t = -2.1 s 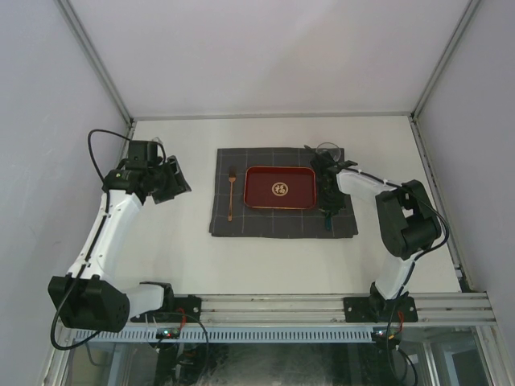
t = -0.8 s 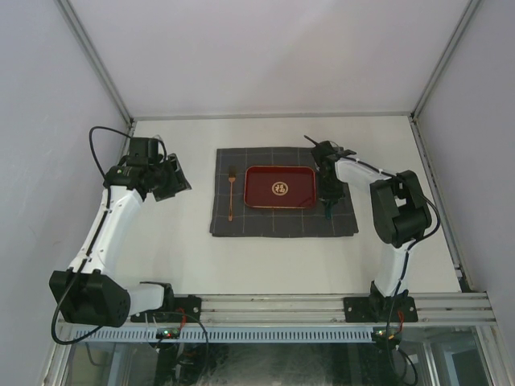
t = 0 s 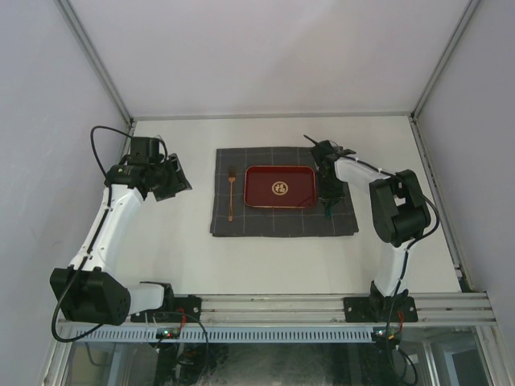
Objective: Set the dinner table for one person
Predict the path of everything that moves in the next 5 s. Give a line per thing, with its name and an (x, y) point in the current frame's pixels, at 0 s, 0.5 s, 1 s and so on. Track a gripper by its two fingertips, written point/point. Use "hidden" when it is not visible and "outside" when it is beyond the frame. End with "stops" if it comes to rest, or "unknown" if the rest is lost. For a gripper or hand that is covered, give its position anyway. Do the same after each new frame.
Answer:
robot's right gripper: (328, 204)/(331, 204) (326, 205)/(334, 204) (321, 165)/(332, 165) (329, 145)/(339, 146) (333, 141)/(342, 142) (334, 148)/(343, 149) (338, 150)/(339, 150) (339, 149)/(339, 149) (340, 147)/(341, 148) stops

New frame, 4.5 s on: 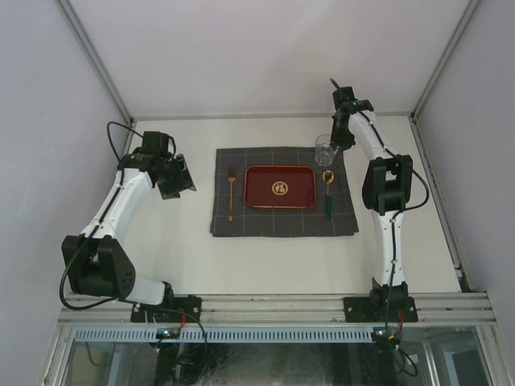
robot's right gripper: (338, 149)/(343, 150) (337, 148)/(344, 149) (334, 172)/(339, 173) (323, 192)/(326, 192) (323, 195)/(327, 195) (326, 194)/(330, 195) (327, 198)/(331, 198) (329, 198)/(330, 198) (330, 196)/(331, 196) stops

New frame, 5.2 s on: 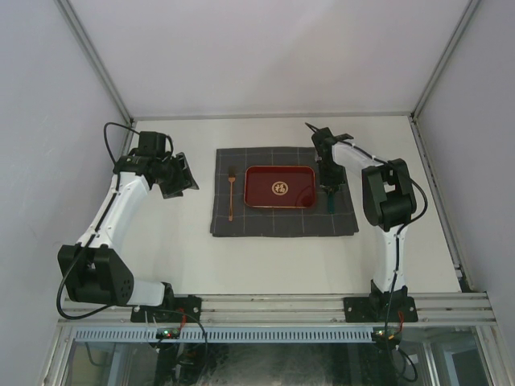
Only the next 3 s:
robot's right gripper: (332, 194)/(333, 194) (332, 194)/(333, 193) (330, 194)/(336, 193) (324, 187)/(332, 187) (332, 170)/(342, 170) (339, 175)/(352, 176) (348, 170)/(364, 172)

